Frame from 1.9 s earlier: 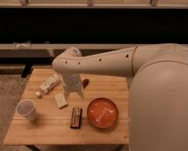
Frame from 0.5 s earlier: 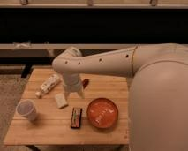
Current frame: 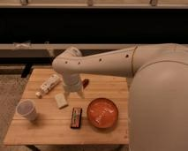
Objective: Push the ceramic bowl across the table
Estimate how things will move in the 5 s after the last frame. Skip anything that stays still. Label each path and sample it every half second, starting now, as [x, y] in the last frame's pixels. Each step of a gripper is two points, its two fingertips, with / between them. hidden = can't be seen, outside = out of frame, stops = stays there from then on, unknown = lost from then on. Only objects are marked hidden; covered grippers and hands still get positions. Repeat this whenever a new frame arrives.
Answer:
orange ceramic bowl: [103, 113] [103, 113] [103, 113] [103, 113] [103, 113] [103, 113] [103, 112] [103, 109] [104, 106] [105, 105] [105, 105]
robot's right gripper: [66, 100]/[84, 98] [71, 97]/[89, 96] [78, 96]/[96, 97] [83, 97]/[100, 98] [87, 99]/[103, 101] [91, 103]/[106, 104] [94, 100]/[109, 102] [95, 97]/[109, 99] [94, 93]/[109, 94] [94, 87]/[108, 89] [93, 84]/[107, 85]

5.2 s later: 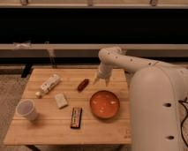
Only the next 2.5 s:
orange ceramic bowl: [105, 105] [105, 105] [105, 105] [105, 102] [105, 97] [103, 93]
robot's right gripper: [92, 84]/[106, 86] [89, 94]/[104, 95] [94, 98]/[109, 100] [98, 94]/[112, 97] [97, 89]/[110, 91] [95, 84]/[108, 85]

